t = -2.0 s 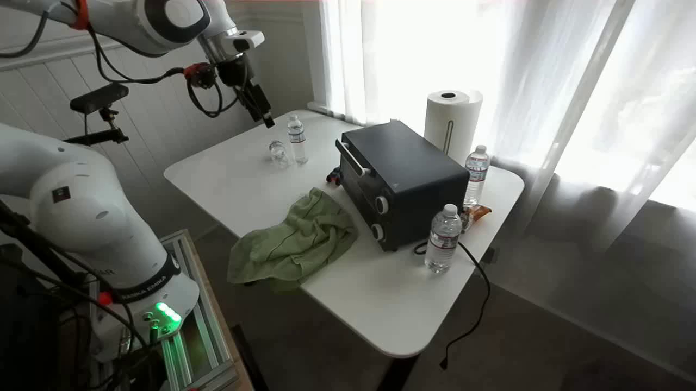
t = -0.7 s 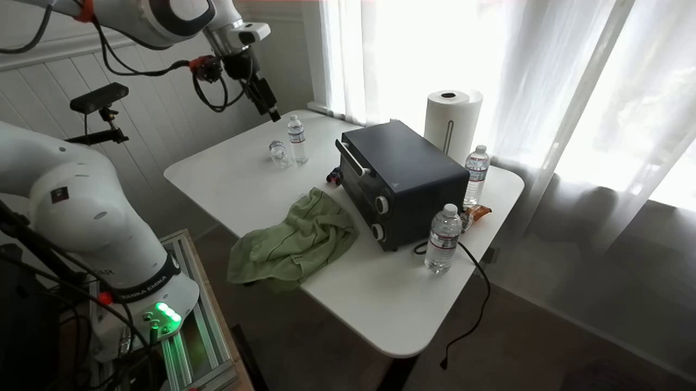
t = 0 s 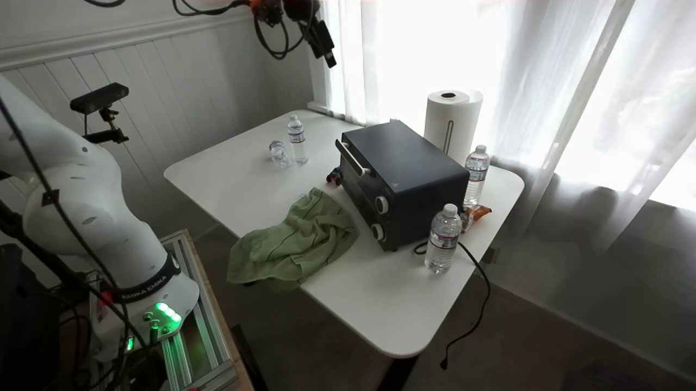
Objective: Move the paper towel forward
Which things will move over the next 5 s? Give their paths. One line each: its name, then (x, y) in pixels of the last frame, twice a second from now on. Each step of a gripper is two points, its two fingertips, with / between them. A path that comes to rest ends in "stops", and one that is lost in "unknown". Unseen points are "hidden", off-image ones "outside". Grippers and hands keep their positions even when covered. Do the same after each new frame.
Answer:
gripper: (333, 66)/(321, 58) (394, 59)/(382, 48) (436, 70)/(424, 58) (438, 70)/(426, 58) (448, 109)/(439, 95) (452, 132)/(445, 118) (451, 135)/(446, 121) (454, 136)/(448, 122) (457, 136)/(453, 125) (460, 136)/(455, 127) (461, 136)/(458, 130)

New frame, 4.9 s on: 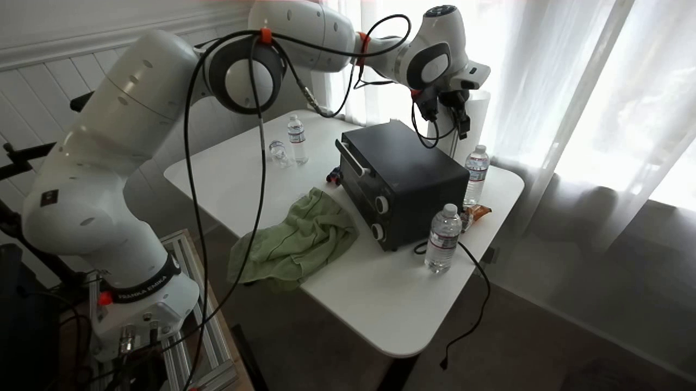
white paper towel roll on holder: (455, 135) (454, 132) (452, 121) (449, 107) (445, 80) (422, 44) (375, 38) (336, 54) (328, 73) (334, 92) (336, 100)
gripper: (463, 139)/(458, 129) (459, 133)/(458, 131) (458, 128)/(458, 127) (459, 106)/(458, 105) (456, 74)/(455, 73) (431, 26)/(430, 24) (382, 13)/(381, 12) (329, 35)/(328, 34) (325, 60)/(325, 59) (331, 89)/(331, 88) (331, 92)/(331, 91)

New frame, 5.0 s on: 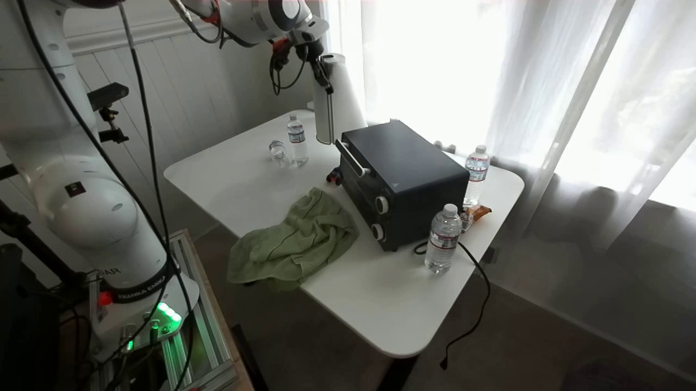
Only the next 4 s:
white paper towel roll on holder: (336, 100) (328, 124) (331, 129) (324, 130) stops
gripper: (331, 92)/(331, 91) (324, 117)/(324, 116) (324, 121)/(324, 120) (306, 122)/(306, 121) (304, 126)/(306, 124) (298, 131)/(305, 121) (291, 132)/(296, 121) (278, 122)/(280, 109) (267, 93)/(260, 86)

